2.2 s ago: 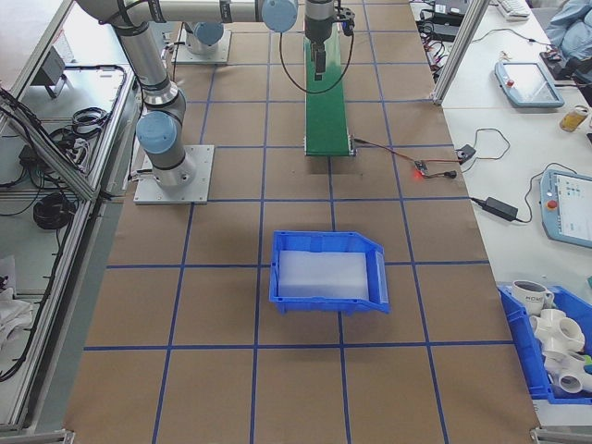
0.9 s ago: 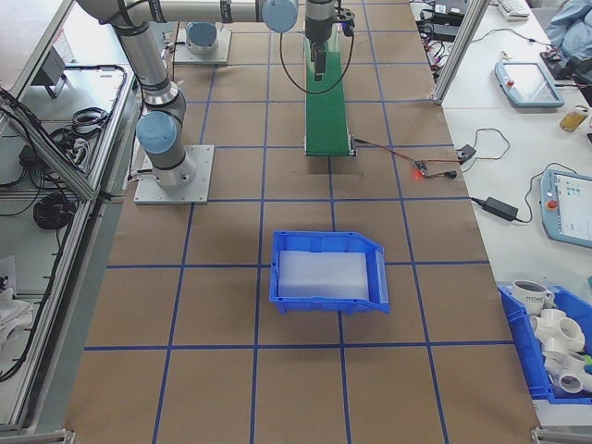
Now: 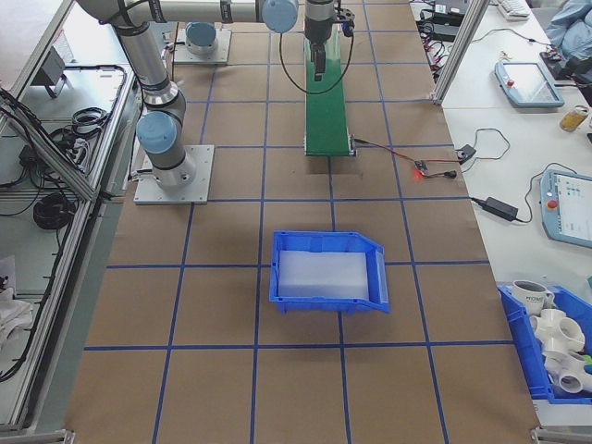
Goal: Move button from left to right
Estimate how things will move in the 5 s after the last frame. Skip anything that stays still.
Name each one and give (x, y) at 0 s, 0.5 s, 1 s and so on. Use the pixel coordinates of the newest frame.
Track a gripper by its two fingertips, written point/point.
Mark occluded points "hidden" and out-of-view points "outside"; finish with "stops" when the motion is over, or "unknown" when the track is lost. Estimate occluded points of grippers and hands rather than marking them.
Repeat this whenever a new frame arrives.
robot gripper: (318, 80)/(318, 73) (319, 81)/(319, 74) (319, 82)/(319, 74) (328, 94)/(328, 87) (336, 107)/(336, 100) (341, 114)/(341, 107) (341, 108)/(341, 102) (339, 105)/(339, 99) stops

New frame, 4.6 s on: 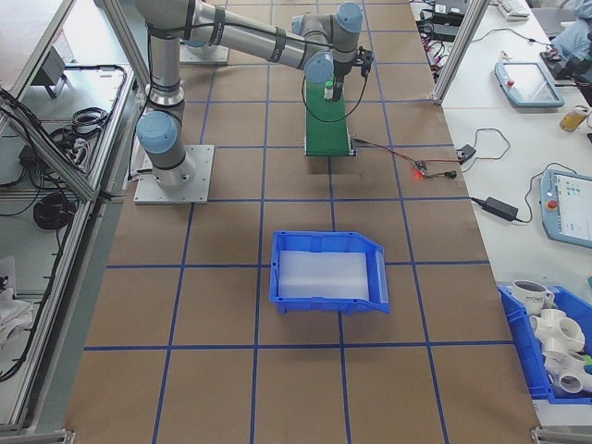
green push button: (328, 91) (329, 99) (329, 107) (335, 125) (343, 145) (351, 165) (345, 208) (336, 256) (332, 277) (330, 278) (329, 280)
robot gripper: (336, 101)/(336, 94) (337, 105)/(337, 98) (333, 117)/(333, 109) (338, 135)/(338, 128) (347, 154)/(346, 148) (355, 174)/(354, 168) (350, 218)/(348, 211) (342, 268)/(340, 259) (339, 288)/(337, 278) stops

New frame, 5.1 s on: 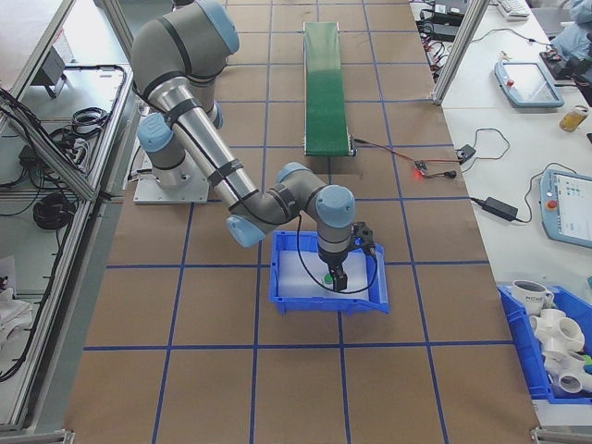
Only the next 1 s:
robot gripper: (339, 290)/(337, 277) (327, 235)/(325, 223) (328, 152)/(327, 143)

